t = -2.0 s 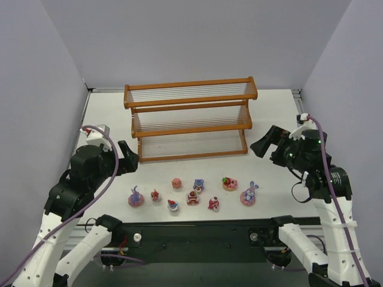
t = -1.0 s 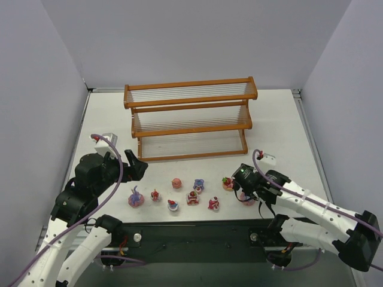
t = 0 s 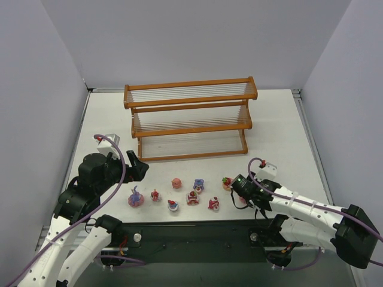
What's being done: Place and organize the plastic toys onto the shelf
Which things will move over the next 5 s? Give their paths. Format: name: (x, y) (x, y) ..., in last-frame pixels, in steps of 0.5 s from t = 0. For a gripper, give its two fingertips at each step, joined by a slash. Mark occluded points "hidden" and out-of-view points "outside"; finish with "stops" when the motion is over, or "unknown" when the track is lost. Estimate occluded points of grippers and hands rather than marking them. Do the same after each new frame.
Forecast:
purple bunny in pink cup: (249, 195) (247, 176) (241, 151) hidden hidden hidden hidden hidden hidden hidden (231, 114)
robot's right gripper: (246, 191)/(251, 194) (246, 171)/(253, 174) (235, 147)/(242, 148) (228, 124)/(235, 124) (225, 117)/(232, 116) (224, 113)/(231, 113) (224, 112)/(231, 112) (224, 113)/(231, 113) (222, 112)/(232, 113) (220, 118)/(237, 118) (223, 119)/(240, 119)

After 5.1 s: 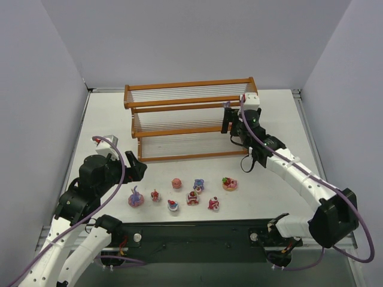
small blue-purple bunny: (199, 186) (199, 186) (199, 186) hidden hidden hidden (209, 145) (204, 138) (196, 129) (192, 125) (191, 121)
robot's right gripper: (223, 121)/(239, 121) (204, 171)/(221, 166) (196, 186)/(210, 183) (194, 186)/(204, 185) (198, 185)/(204, 184) (200, 180)/(206, 179) (203, 152)/(209, 151) (201, 130)/(207, 128) (192, 131)/(197, 129) (188, 124)/(193, 122) (187, 120)/(192, 118)

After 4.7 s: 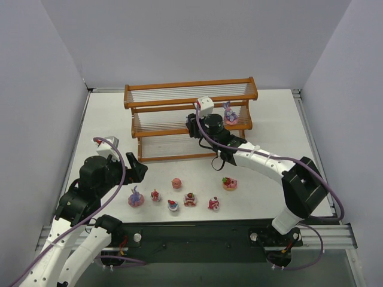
robot's left gripper: (127, 168)/(147, 166) (127, 168)/(147, 166) (127, 168)/(147, 166) (127, 168)/(147, 166) (127, 168)/(147, 166) (120, 167)/(140, 165) (85, 168)/(108, 162) (88, 176)/(111, 170) (89, 178)/(112, 171) stops
robot's right gripper: (187, 123)/(193, 120) (188, 119)/(193, 117) (188, 119)/(193, 117) (186, 122)/(196, 118) (187, 124)/(201, 118) (163, 170)/(173, 156) (140, 200)/(146, 186) (129, 197)/(133, 185) (127, 193)/(133, 183) (132, 192)/(134, 190) (134, 186)/(135, 185)

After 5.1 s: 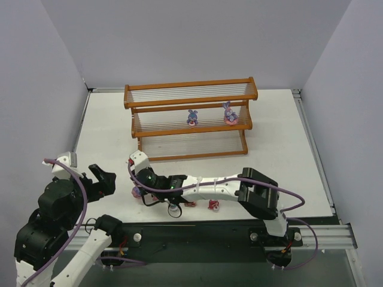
purple bunny on pink donut: (139, 190) (156, 163) (164, 168) (164, 170) (163, 171) (165, 169) (167, 172) (171, 175) (170, 183) (166, 189) (164, 189)
robot's left gripper: (91, 180)/(114, 174) (124, 177)/(142, 172) (149, 163)/(159, 162) (160, 165)/(163, 164) (159, 167)/(164, 164) (160, 165)/(161, 165) (161, 168)/(162, 167) (165, 172)/(166, 170) (164, 178)/(164, 177) (161, 182)/(161, 181) (161, 184)/(160, 184)
robot's right gripper: (136, 180)/(137, 180) (158, 153)/(159, 153) (166, 157)/(167, 157) (165, 159)/(166, 159) (165, 160)/(166, 160) (167, 159)/(168, 158) (159, 163)/(172, 157) (165, 180)/(178, 164) (177, 201)/(179, 177) (171, 206)/(170, 184) (165, 196)/(165, 186)

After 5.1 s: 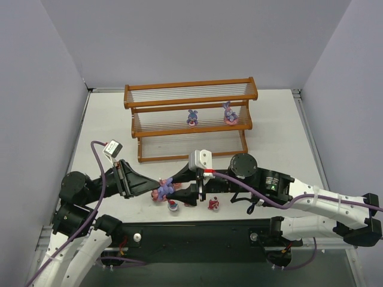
purple bunny on pink donut: (163, 190) (163, 171) (163, 153) (155, 133) hidden hidden hidden hidden hidden hidden hidden
robot's left gripper: (161, 184)/(160, 183) (160, 178)/(163, 175) (105, 171)/(122, 162) (98, 177)/(116, 167) stops
robot's right gripper: (165, 195)/(165, 185) (162, 188)/(164, 179) (161, 157)/(167, 151) (149, 135)/(155, 132) (150, 123)/(158, 122) (151, 122)/(158, 122) (150, 122)/(157, 122) (149, 121)/(156, 121) (149, 121)/(156, 121) (146, 119)/(158, 120) (145, 121)/(160, 121)

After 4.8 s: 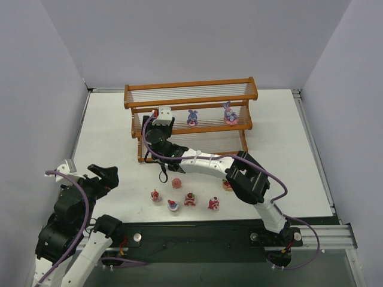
robot's left gripper: (97, 177)/(115, 167) (96, 178)/(114, 167) (99, 177)/(117, 168) (106, 176)/(125, 168) stops
robot's right gripper: (146, 119)/(158, 119) (144, 127)/(162, 125) (188, 148)/(204, 145) (210, 188)/(225, 184) (206, 207)/(221, 200) (202, 206)/(216, 198) (207, 203)/(216, 198) (210, 201)/(216, 199) (208, 179)/(215, 178) (217, 158)/(224, 159) (217, 148)/(224, 148)

